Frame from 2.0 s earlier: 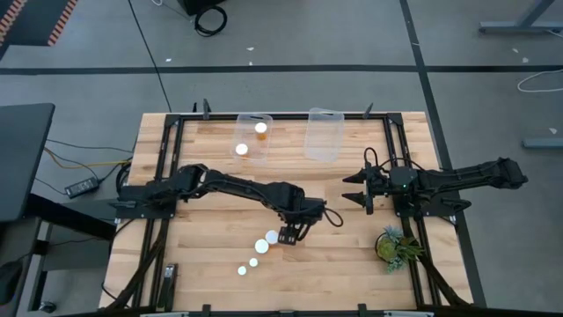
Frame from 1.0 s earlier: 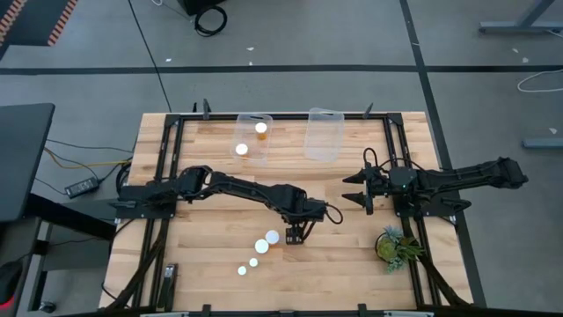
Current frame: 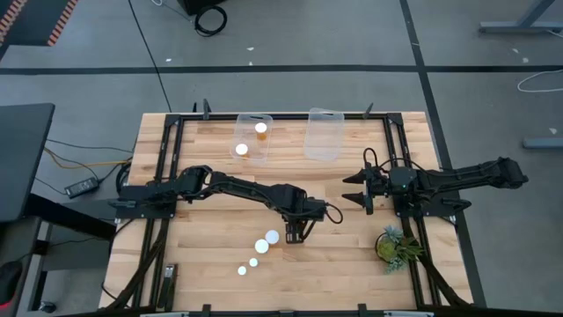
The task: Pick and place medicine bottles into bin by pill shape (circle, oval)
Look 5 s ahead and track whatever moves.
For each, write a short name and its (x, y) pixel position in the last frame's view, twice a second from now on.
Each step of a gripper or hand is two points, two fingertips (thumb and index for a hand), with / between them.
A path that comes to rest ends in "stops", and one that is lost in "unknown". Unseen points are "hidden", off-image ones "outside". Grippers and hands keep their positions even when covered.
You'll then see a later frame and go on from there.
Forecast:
human hand: outside outside outside outside outside outside outside outside (325, 315)/(316, 307) (314, 315)/(304, 308) outside
robot's left gripper: (297, 215)/(297, 224) (295, 214)/(295, 221) (296, 197)/(297, 204) (300, 173)/(302, 179) (318, 137)/(320, 143) (319, 112)/(322, 118) (330, 100)/(333, 106) (340, 91)/(343, 97) (334, 105)/(337, 111) (318, 124)/(320, 130) (313, 142)/(314, 147)

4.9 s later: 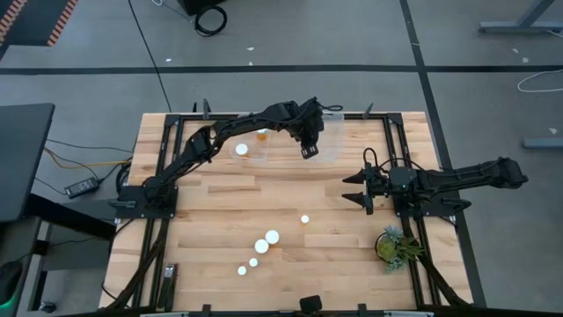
robot's left gripper: (313, 139)/(315, 145) (313, 143)/(314, 149) (315, 139)/(314, 146) (316, 139)/(313, 145) (316, 141)/(314, 147) (316, 140)/(314, 147) (317, 141)/(313, 149) (316, 141)/(313, 149) (315, 135)/(312, 145) (318, 145)/(315, 155) (312, 181)/(308, 190)

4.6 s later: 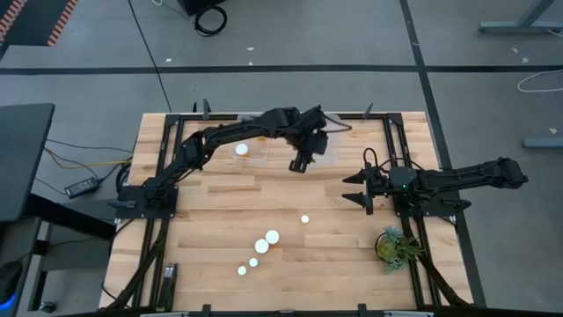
robot's left gripper: (318, 152)/(315, 162) (313, 187)/(308, 196) (288, 200)/(287, 209) (278, 218)/(280, 229) (277, 226)/(287, 243) (272, 230)/(287, 247) (267, 226)/(282, 243) (267, 227)/(282, 244) (266, 230)/(280, 247) (265, 233)/(276, 247) (267, 235)/(275, 245)

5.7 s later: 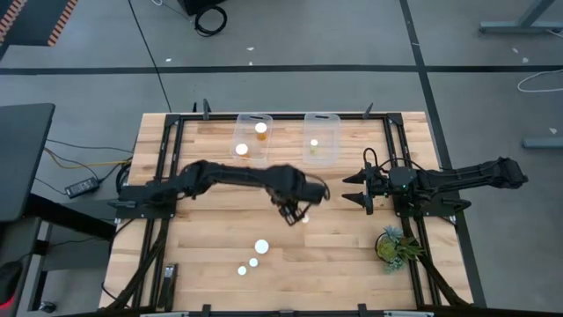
robot's left gripper: (277, 195)/(283, 206) (275, 161)/(281, 170) (266, 133)/(272, 142) (250, 136)/(256, 145) (252, 138)/(258, 147) (256, 140)/(263, 149) (252, 140)/(261, 152) (253, 134)/(262, 146) (274, 157)/(280, 171) (279, 201)/(288, 214) (263, 219)/(278, 233)

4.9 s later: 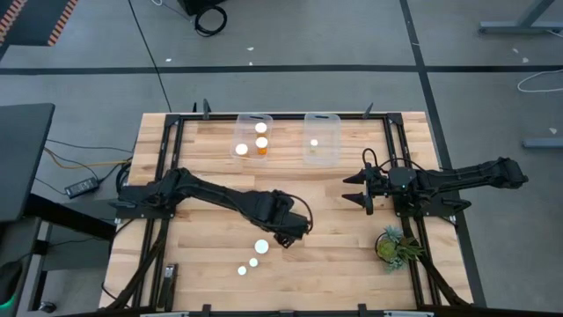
white-capped orange medicine bottle: (261, 247) (261, 247) (261, 247) (261, 247) hidden hidden hidden hidden (248, 136) stops
robot's left gripper: (265, 214)/(280, 229) (257, 237)/(274, 251) (254, 242)/(270, 255) (257, 243)/(270, 255) (261, 238)/(270, 247) (268, 206)/(275, 216) (268, 152)/(277, 161) (254, 128)/(262, 137) (245, 131)/(253, 140) stops

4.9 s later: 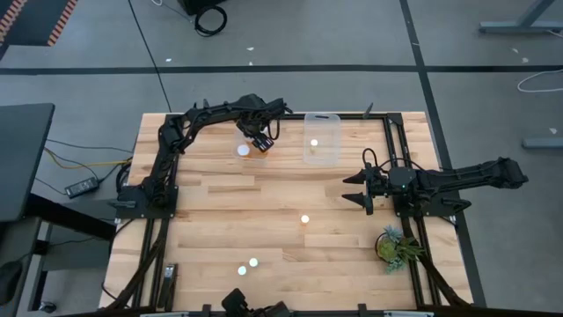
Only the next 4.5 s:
robot's left gripper: (247, 133)/(255, 142) (245, 132)/(255, 143) (253, 124)/(262, 136) (266, 153)/(272, 169) (269, 188)/(271, 206) (263, 207)/(260, 225) (254, 220)/(251, 238) (248, 219)/(245, 238) (241, 220)/(238, 239) (242, 213)/(241, 232)
robot's right gripper: (341, 195)/(342, 182) (341, 195)/(342, 182) (341, 195)/(342, 182) (341, 195)/(342, 182) (341, 195)/(343, 182) (341, 196)/(342, 182) (342, 196)/(342, 179) (341, 190)/(341, 173) (341, 186)/(340, 171) (321, 193)/(322, 178)

